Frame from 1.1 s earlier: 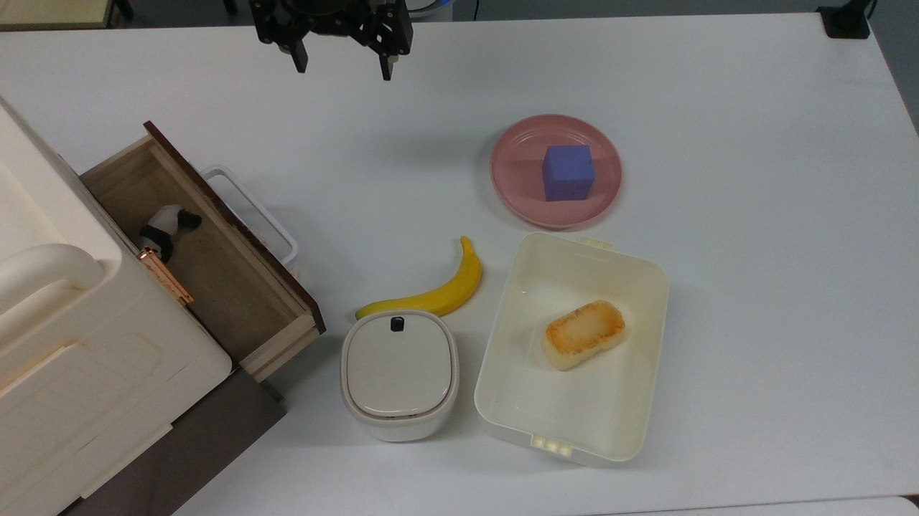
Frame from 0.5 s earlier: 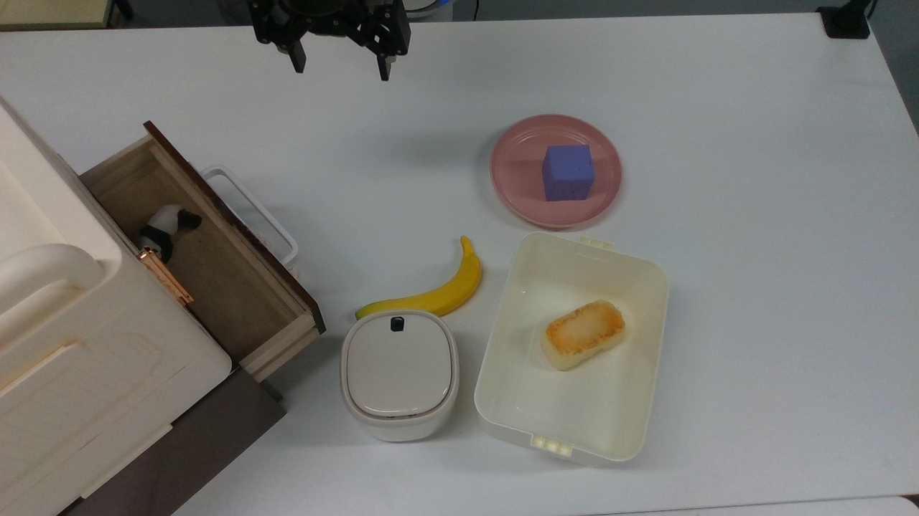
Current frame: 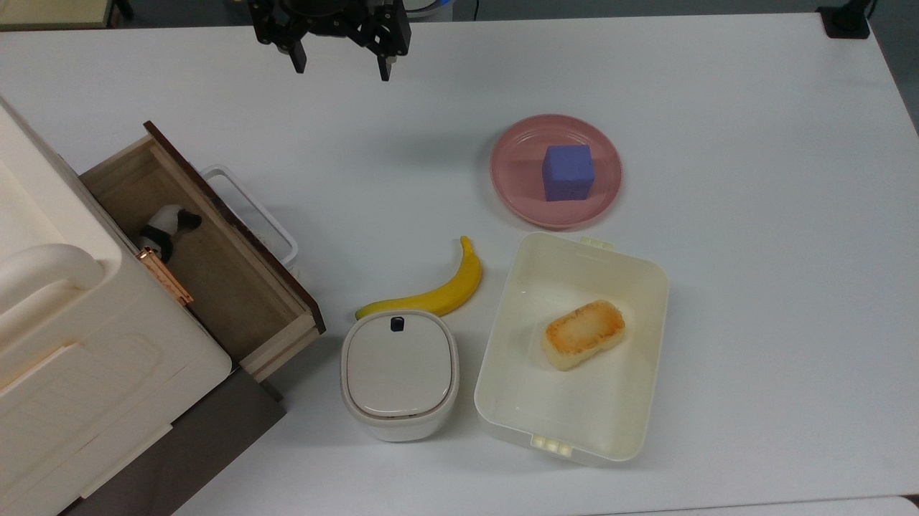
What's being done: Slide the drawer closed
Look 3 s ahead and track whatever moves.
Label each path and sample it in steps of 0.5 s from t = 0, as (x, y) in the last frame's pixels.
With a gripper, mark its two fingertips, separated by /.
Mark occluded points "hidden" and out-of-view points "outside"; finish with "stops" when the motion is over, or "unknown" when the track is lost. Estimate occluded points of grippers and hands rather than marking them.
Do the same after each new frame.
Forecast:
wooden drawer with white handle: (187, 264) (187, 264) (187, 264) (186, 264) (178, 270) (121, 310) (113, 316)
gripper: (306, 67)/(384, 74) (320, 72)/(381, 77) (362, 98)/(363, 98) (332, 172)/(333, 173) (272, 223)/(272, 223) (208, 246)/(208, 247) (204, 244)/(205, 245)

